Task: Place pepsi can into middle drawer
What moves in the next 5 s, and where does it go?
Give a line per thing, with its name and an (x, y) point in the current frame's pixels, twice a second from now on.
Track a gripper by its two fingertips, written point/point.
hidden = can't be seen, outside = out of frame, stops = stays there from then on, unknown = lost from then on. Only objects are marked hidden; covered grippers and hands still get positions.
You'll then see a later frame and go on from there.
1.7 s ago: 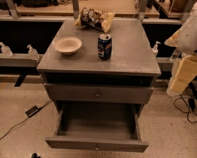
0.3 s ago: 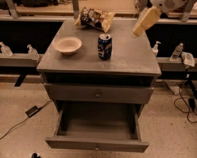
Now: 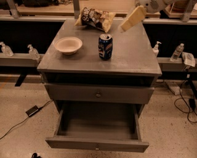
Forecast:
blue Pepsi can: (105, 47) (105, 47) (105, 47) (105, 47) (105, 47) (105, 47) (105, 47) (104, 46) (100, 43) (98, 41) (100, 44)
robot gripper with yellow fingers: (120, 30)/(136, 4) (112, 31)/(127, 8) (106, 37)/(120, 14) (104, 43)/(116, 21) (102, 47)/(113, 25) (101, 52)/(111, 30) (99, 51)/(108, 34) (98, 48)/(105, 38) (94, 44)/(101, 34) (92, 42)/(99, 30) (95, 45)/(101, 33)

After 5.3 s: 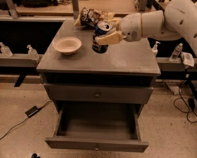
blue Pepsi can: (102, 37) (99, 38) (99, 50) (102, 80) (104, 103) (109, 114) (116, 113) (121, 114) (123, 117) (122, 120) (122, 123)
robot gripper with yellow fingers: (96, 40)/(103, 25) (92, 41)/(101, 25) (92, 53)/(100, 38) (97, 84)/(103, 70) (100, 106)/(106, 93) (105, 118)/(109, 104) (111, 117)/(115, 104) (117, 117)/(121, 106) (118, 120)/(122, 109) (117, 123)/(121, 113) (116, 126)/(121, 116)

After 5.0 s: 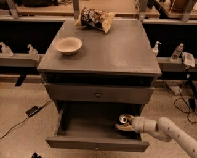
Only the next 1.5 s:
robot gripper with yellow fingers: (116, 126)/(121, 116) (115, 126)/(119, 114) (115, 131)/(121, 111) (116, 135)/(123, 109)

